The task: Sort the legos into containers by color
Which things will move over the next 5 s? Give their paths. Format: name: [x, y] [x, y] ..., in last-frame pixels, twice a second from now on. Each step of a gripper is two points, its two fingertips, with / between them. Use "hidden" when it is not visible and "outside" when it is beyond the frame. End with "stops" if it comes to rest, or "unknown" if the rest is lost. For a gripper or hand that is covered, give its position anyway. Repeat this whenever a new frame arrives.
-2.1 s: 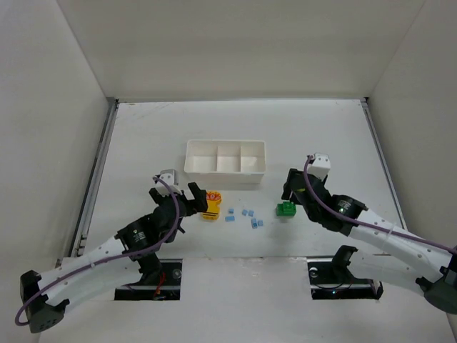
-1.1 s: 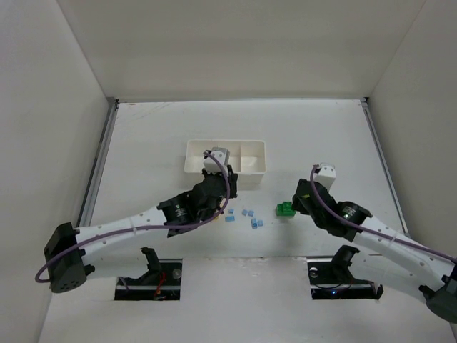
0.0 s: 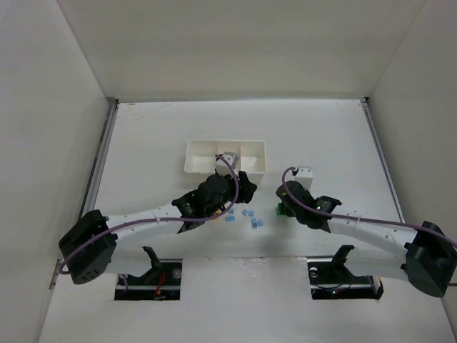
green square brick: hidden [273, 189] [258, 175] [255, 171] [254, 176] [253, 177] [253, 177] [253, 172] [250, 167] [233, 159] [233, 164]
flat green lego piece: [286, 211] [273, 191] [255, 176] [250, 172] [250, 177] [248, 177] [246, 176] [231, 171] [216, 168] [206, 172] [214, 185]
small green brick with yellow mark: hidden hidden [257, 177] [253, 173] [252, 177] [251, 177] [249, 177] [234, 170] [220, 166] [209, 169] [217, 185]
small green brick: [281, 209] [269, 190] [251, 174] [245, 169] [244, 173] hidden hidden hidden [212, 166] [201, 171] [208, 182]
long thin green plate: [286, 209] [273, 191] [255, 175] [249, 171] [248, 175] [247, 176] [245, 175] [230, 170] [215, 166] [204, 171] [212, 184]
robot's left gripper: [243, 182]/[256, 185] [241, 180]/[257, 182] [220, 167]/[235, 167] [230, 172]/[244, 173] [232, 173]/[247, 173] [236, 172]/[247, 171] [237, 172]/[245, 171] [225, 168]/[233, 166] [198, 162]/[205, 160] [192, 170]/[198, 166] [201, 182]/[206, 177]
robot's right gripper: [284, 204]/[292, 204] [276, 186]/[284, 187] [258, 165]/[264, 167] [254, 164]/[259, 166] [252, 171]/[257, 172] [251, 171]/[256, 173] [251, 171]/[256, 173] [250, 169]/[255, 170] [246, 160]/[251, 161] [231, 154]/[238, 155] [237, 159]/[248, 158]

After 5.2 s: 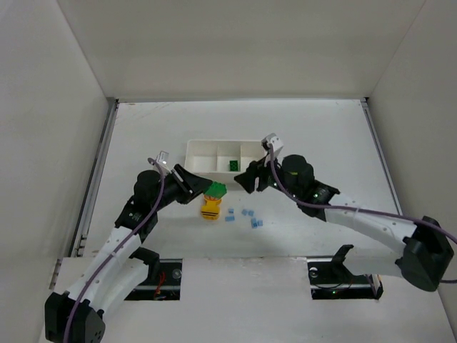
flat green lego piece: [217, 190] [227, 206] [230, 211] [228, 206] [229, 190] [232, 174] [235, 170] [236, 170] [237, 170] [245, 165] [252, 159]
small green brick with yellow mark: [221, 191] [229, 208] [232, 214] [230, 210] [230, 195] [232, 180] [235, 175] [237, 175] [238, 175] [237, 177] [234, 174]
small green brick: [211, 187] [220, 202] [224, 207] [223, 202] [224, 185] [228, 169] [231, 165] [233, 164] [234, 165] [232, 167] [229, 165]
long thin green plate: [215, 190] [224, 205] [227, 211] [225, 206] [226, 190] [228, 175] [231, 170] [233, 170] [234, 171] [232, 173] [229, 170]
robot's left gripper: [206, 187]/[211, 182] [220, 204]/[223, 199] [222, 205]/[225, 201] [222, 203]/[226, 198] [207, 173]/[214, 170] [215, 174]/[223, 171] [220, 166]/[226, 164] [224, 164]/[228, 162] [225, 164]/[229, 163] [225, 168]/[229, 167] [219, 165]/[223, 164]
robot's right gripper: [234, 177]/[245, 170] [229, 208]/[237, 189] [228, 214]/[234, 197] [227, 211]/[230, 204] [228, 187]/[233, 185] [229, 171]/[232, 172] [233, 170]/[233, 173] [233, 168]/[232, 172] [236, 168]/[235, 172] [238, 171]/[236, 174] [249, 157]/[248, 161]

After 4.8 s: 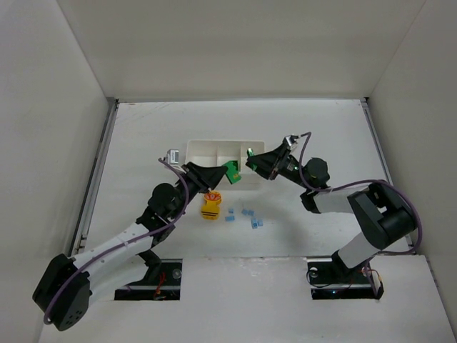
flat green lego piece: [251, 159] [252, 159] [238, 148] [232, 151] [232, 163] stops
small green brick with yellow mark: [235, 177] [232, 172] [219, 174] [212, 177] [211, 182] [213, 186] [217, 191] [219, 189] [230, 174] [228, 159] [223, 166]
small green brick: [231, 167] [228, 162] [214, 164] [208, 168] [206, 174] [209, 176] [213, 182] [213, 181] [212, 180] [209, 175] [208, 173]
long thin green plate: [230, 173] [228, 168] [214, 170] [208, 174] [207, 179] [211, 182] [213, 188] [214, 187] [213, 186] [210, 181] [209, 179]
robot's left gripper: [222, 167]/[226, 166] [219, 161]/[223, 160] [204, 160]/[208, 159] [197, 173]/[200, 169] [199, 175]/[201, 171] [203, 178]/[204, 175] [207, 183]/[208, 181] [207, 183]/[208, 181] [205, 183]/[207, 181] [203, 179]/[205, 175] [201, 175]/[203, 172]
robot's right gripper: [247, 159]/[246, 163] [248, 158]/[247, 162] [231, 146]/[236, 149] [227, 155]/[238, 157] [235, 160]/[245, 161] [220, 186]/[226, 184] [216, 189]/[220, 189] [217, 188]/[220, 188] [229, 175]/[231, 176] [227, 153]/[232, 154] [227, 152]/[239, 154]

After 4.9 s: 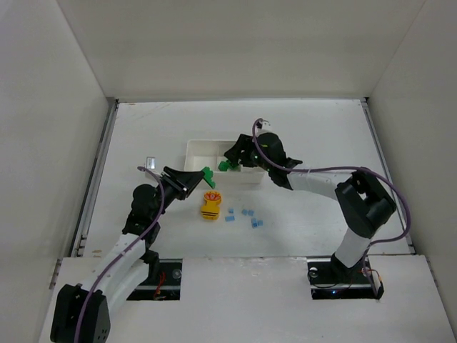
small green brick: [207, 172] [216, 176] [221, 179] [221, 178] [219, 178] [217, 177] [216, 173] [218, 171] stops
long thin green plate: [208, 179] [216, 182] [221, 185] [220, 185] [219, 185] [217, 182] [216, 181] [215, 177] stops
robot's left gripper: [201, 176]/[203, 172] [209, 178]/[210, 175] [215, 180]/[216, 177] [214, 179]/[215, 177] [212, 179]/[213, 175] [214, 181]/[216, 175] [219, 183]/[220, 180] [215, 180]/[217, 178] stops
robot's right gripper: [226, 153]/[238, 155] [225, 161]/[234, 162] [218, 171]/[222, 172] [219, 173]/[221, 174] [218, 174]/[219, 175] [216, 170]/[218, 172] [215, 168]/[217, 170] [220, 165]/[222, 167] [221, 166]/[223, 169] [219, 165]/[222, 169] [216, 167]/[217, 169]

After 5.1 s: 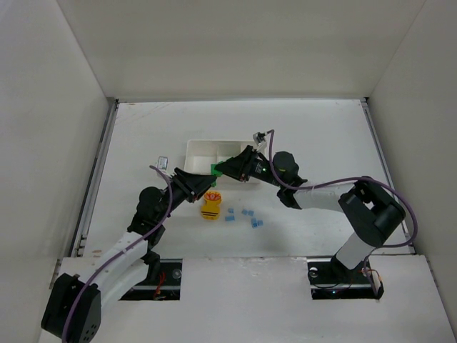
small green brick: [217, 169] [228, 160] [230, 153] [235, 166] stops
long thin green plate: [214, 176] [204, 170] [204, 163] [215, 156] [225, 149] hidden [228, 166] stops
robot's left gripper: [213, 179]/[214, 176] [199, 172]/[200, 169] [204, 165]/[206, 162] [214, 161]/[218, 158] [224, 151]/[231, 149] [223, 159]/[234, 157] [211, 159]/[224, 157] [201, 206]/[223, 207] [198, 209]/[221, 210] [199, 206]/[220, 206] [201, 206]/[218, 207]
robot's right gripper: [216, 167]/[217, 169] [230, 157]/[232, 159] [230, 145]/[236, 146] [227, 149]/[239, 151] [249, 156]/[260, 158] [253, 156]/[265, 157] [242, 169]/[248, 168] [237, 173]/[252, 171] stops

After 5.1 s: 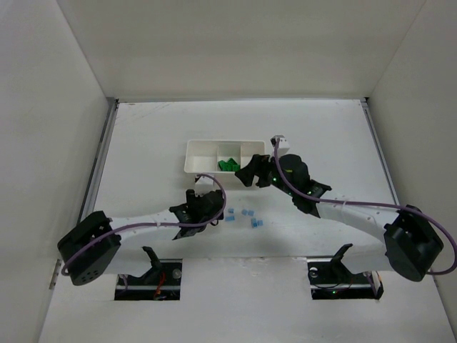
yellow lego with orange flower print: hidden [225, 201] [225, 200] [226, 198] [229, 195] [242, 181] [252, 172] [253, 173] [251, 175] [244, 174] [232, 172]
yellow brick with black stripes: hidden [216, 212] [216, 211] [217, 210] [217, 209] [212, 202] [207, 195] hidden [205, 214] stops
robot's left gripper: [202, 206]/[219, 206] [209, 203]/[226, 208] [210, 205]/[227, 212] [213, 203]/[230, 211] [215, 202]/[232, 209] [212, 201]/[229, 208] [204, 189]/[222, 191] [200, 207]/[217, 207] [195, 207]/[214, 206] [205, 189]/[220, 185] [214, 181]/[223, 175]
robot's right gripper: [236, 172]/[251, 170] [231, 177]/[244, 174] [224, 191]/[234, 190] [223, 198]/[228, 198] [227, 192]/[230, 192] [251, 166]/[254, 167] [254, 168]/[257, 168] [252, 170]/[256, 171] [251, 171]/[255, 171] [243, 171]/[247, 171] [232, 168]/[234, 170]

